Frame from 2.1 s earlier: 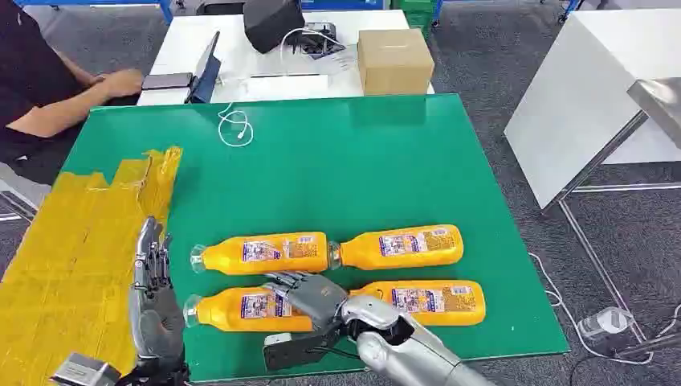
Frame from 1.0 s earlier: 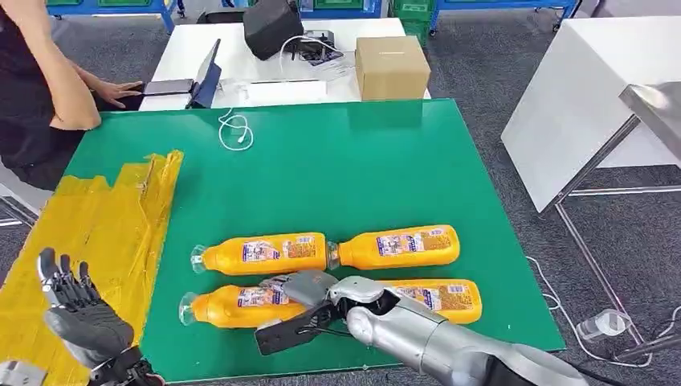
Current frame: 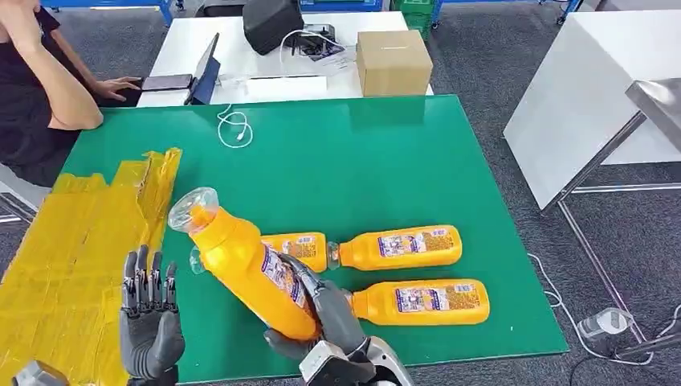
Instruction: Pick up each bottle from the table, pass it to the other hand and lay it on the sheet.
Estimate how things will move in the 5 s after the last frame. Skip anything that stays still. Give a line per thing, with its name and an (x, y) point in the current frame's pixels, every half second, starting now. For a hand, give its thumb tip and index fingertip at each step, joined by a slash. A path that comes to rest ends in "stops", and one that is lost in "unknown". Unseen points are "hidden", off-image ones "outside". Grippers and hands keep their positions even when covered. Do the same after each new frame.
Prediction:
orange bottle: (253, 271) (255, 268) (209, 292) (198, 306) (196, 310) (197, 306) (147, 282) (130, 278) (167, 305) (150, 310) (147, 311)
left robot hand: (170, 314)/(172, 262) (186, 315)/(179, 265) (187, 326)/(181, 279) (208, 324)/(192, 270) (209, 319)/(196, 273) (213, 314)/(199, 268) (183, 286)/(138, 243) (176, 285)/(146, 231) (204, 322)/(216, 269) (195, 332)/(202, 275) (191, 341)/(195, 269)
right robot hand: (266, 334)/(278, 254) (266, 331)/(280, 252) (244, 343)/(233, 274) (236, 349)/(220, 286) (234, 350)/(216, 289) (234, 348)/(218, 284) (262, 318)/(263, 247) (277, 288)/(280, 225) (272, 243)/(271, 192) (269, 252)/(262, 206) (275, 277)/(260, 228)
human hand on the left: outside outside outside outside outside outside (140, 52)/(150, 62) (142, 62)/(152, 72) (146, 62)/(156, 72) stops

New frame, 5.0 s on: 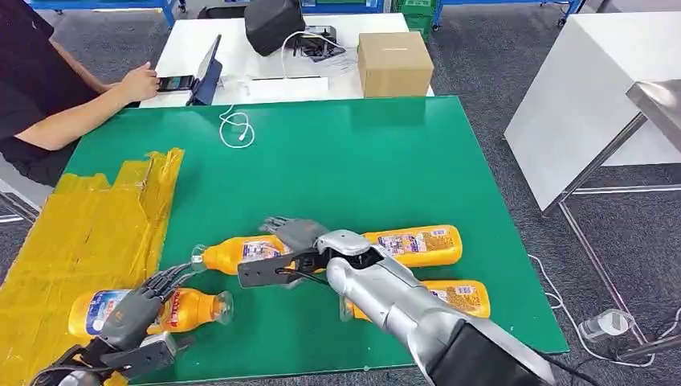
orange bottle: (147, 311) (147, 309) (146, 308) (136, 306) (63, 207) (88, 86) (149, 83) (161, 82) stops
orange bottle: (262, 254) (264, 258) (267, 264) (268, 263) (268, 209) (253, 223) (183, 277) (165, 302) (165, 309) (151, 303) (128, 293)
left robot hand: (191, 341)/(195, 269) (183, 337)/(205, 262) (172, 325)/(209, 247) (157, 309)/(200, 231) (122, 294)/(148, 230) (155, 310)/(160, 239) (197, 317)/(189, 242) (202, 324)/(195, 247) (201, 324)/(201, 268) (189, 319)/(188, 269) (166, 311)/(161, 258)
right robot hand: (275, 277)/(260, 228) (272, 281)/(269, 239) (276, 286)/(281, 245) (280, 286)/(290, 244) (278, 252)/(297, 200) (263, 267)/(283, 207) (221, 311)/(219, 249) (211, 331)/(197, 269) (211, 335)/(202, 272) (224, 324)/(219, 254) (246, 306)/(240, 224)
human hand on the left: (148, 63)/(158, 74) (137, 77)/(148, 84) (122, 159)/(118, 178) (103, 270)/(75, 312) (57, 196)/(52, 230) (101, 110)/(119, 117) (130, 80)/(140, 87) (140, 70)/(151, 78) stops

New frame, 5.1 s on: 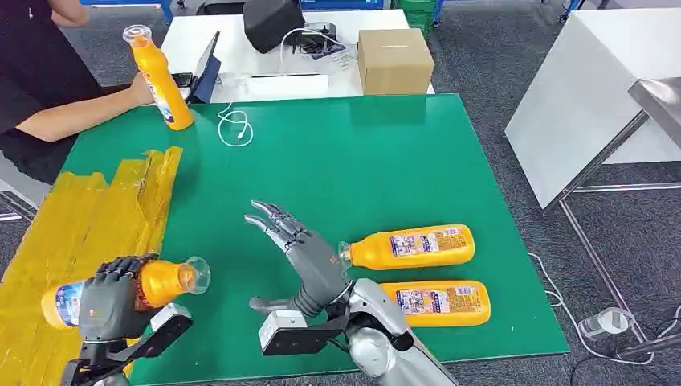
orange bottle: (123, 291) (130, 292) (137, 292) (129, 285) (117, 277) (99, 202) (102, 93) (130, 85) stops
orange bottle: (417, 304) (417, 304) (417, 304) (417, 304) (417, 304) (417, 304) (417, 304) (417, 304) (415, 303) (407, 292) (405, 288)
left robot hand: (162, 309)/(155, 256) (158, 315)/(148, 260) (155, 321)/(140, 265) (135, 328)/(133, 268) (112, 335)/(126, 272) (97, 339)/(121, 274) (93, 335)/(118, 272) (92, 331)/(117, 268) (101, 320)/(127, 259) (115, 307)/(142, 248) (120, 302)/(147, 245)
right robot hand: (250, 303)/(245, 218) (281, 307)/(271, 226) (312, 311)/(298, 235) (348, 312)/(333, 240) (386, 313)/(370, 244) (414, 324)/(395, 256) (437, 338)/(413, 271) (458, 331)/(436, 268) (439, 324)/(422, 267) (418, 313)/(405, 267) (413, 309)/(404, 266)
human hand on the left: (143, 72)/(155, 81) (143, 72)/(155, 81) (143, 71)/(155, 80) (123, 127)/(126, 150) (99, 198)/(90, 238) (94, 195)/(90, 229) (113, 117)/(128, 128) (121, 90)/(134, 101) (124, 84)/(138, 90) (127, 88)/(142, 92) (128, 90)/(143, 94)

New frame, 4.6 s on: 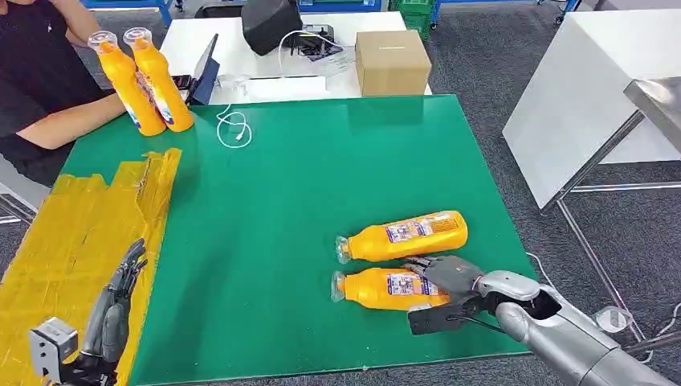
orange bottle: (405, 289) (404, 288) (353, 263) (264, 208) (192, 210) (152, 264) (142, 290) (153, 279) (137, 266) (134, 285) (139, 291)
left robot hand: (118, 305)/(145, 246) (120, 302)/(148, 245) (115, 315)/(143, 259) (179, 308)/(190, 238) (200, 300)/(199, 236) (197, 309)/(193, 244) (196, 313)/(200, 257) (203, 297)/(195, 250) (184, 276)/(156, 237) (166, 300)/(151, 257) (161, 311)/(155, 254)
right robot hand: (415, 310)/(402, 265) (413, 308)/(404, 267) (368, 307)/(363, 241) (290, 263)/(286, 191) (231, 261)/(221, 197) (200, 302)/(188, 242) (193, 323)/(181, 263) (207, 314)/(196, 254) (282, 282)/(276, 222) (333, 267)/(325, 210) (367, 255)/(357, 199)

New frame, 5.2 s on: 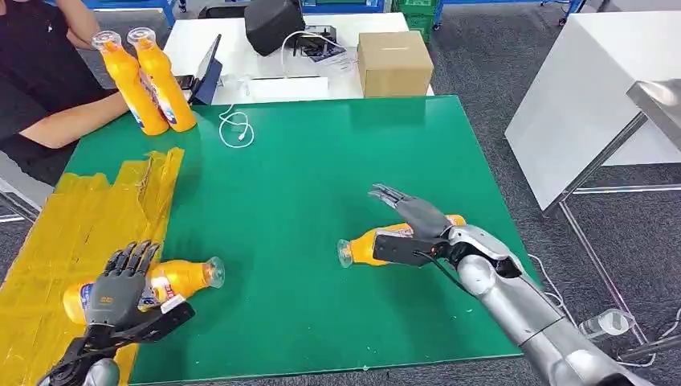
orange bottle: (142, 288) (146, 286) (149, 283) (152, 280) (143, 254) (116, 193) (90, 132) (95, 90) stops
orange bottle: (408, 240) (408, 240) (405, 242) (402, 243) (380, 246) (330, 251) (279, 256) (240, 263) (226, 273) (209, 287) (209, 290)
left robot hand: (162, 309)/(156, 244) (168, 301)/(161, 246) (178, 293)/(170, 238) (188, 285)/(179, 230) (195, 283)/(185, 225) (197, 289)/(187, 225) (199, 295)/(188, 226) (208, 299)/(199, 229) (216, 303)/(214, 237) (206, 303)/(214, 239) (205, 300)/(217, 248)
right robot hand: (379, 250)/(369, 193) (398, 248)/(389, 195) (397, 255)/(389, 207) (396, 261)/(388, 219) (378, 268)/(370, 227) (333, 278)/(328, 229) (289, 287)/(286, 230) (256, 298)/(253, 236) (243, 306)/(238, 248) (228, 321)/(221, 262) (228, 324)/(220, 261)
human hand on the left: (130, 89)/(145, 93) (132, 87)/(147, 92) (102, 112)/(123, 120) (72, 137)/(99, 149) (60, 149)/(88, 162) (75, 139)/(97, 151) (89, 129)/(105, 141) (98, 112)/(112, 122) (75, 70)/(90, 76) (111, 94)/(126, 98) (111, 94)/(126, 98)
human hand on the right: outside (87, 17)/(106, 15) (88, 28)/(104, 31) (89, 39)/(102, 47) (93, 53)/(105, 62) (100, 72)/(113, 75) (108, 91)/(122, 88) (115, 99)/(129, 93) (117, 91)/(131, 85) (121, 65)/(134, 60) (127, 69)/(140, 65)

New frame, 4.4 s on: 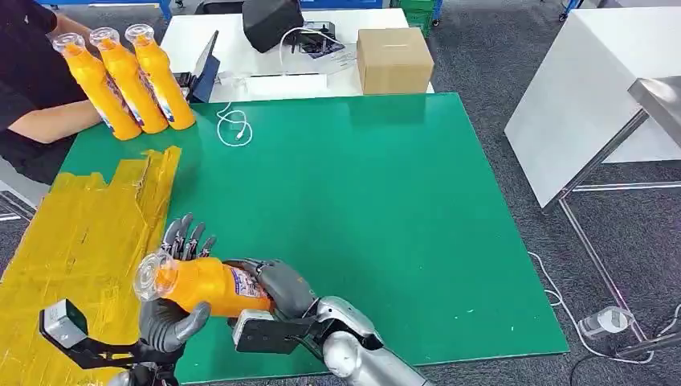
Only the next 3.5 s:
orange bottle: (210, 287) (209, 289) (208, 291) (204, 291) (187, 283) (170, 274) (107, 282) (119, 293)
left robot hand: (206, 304)/(214, 237) (205, 300)/(216, 246) (204, 297)/(218, 255) (201, 292)/(216, 261) (192, 281)/(194, 254) (183, 270)/(172, 247) (157, 290)/(154, 252) (177, 307)/(178, 268)
right robot hand: (228, 321)/(221, 262) (228, 324)/(221, 261) (228, 326)/(220, 260) (230, 328)/(220, 258) (236, 324)/(227, 254) (242, 321)/(233, 250) (254, 315)/(244, 240) (258, 313)/(245, 237)
human hand on the right: (119, 64)/(133, 59) (126, 68)/(139, 64) (133, 72)/(145, 69) (138, 75)/(150, 72) stops

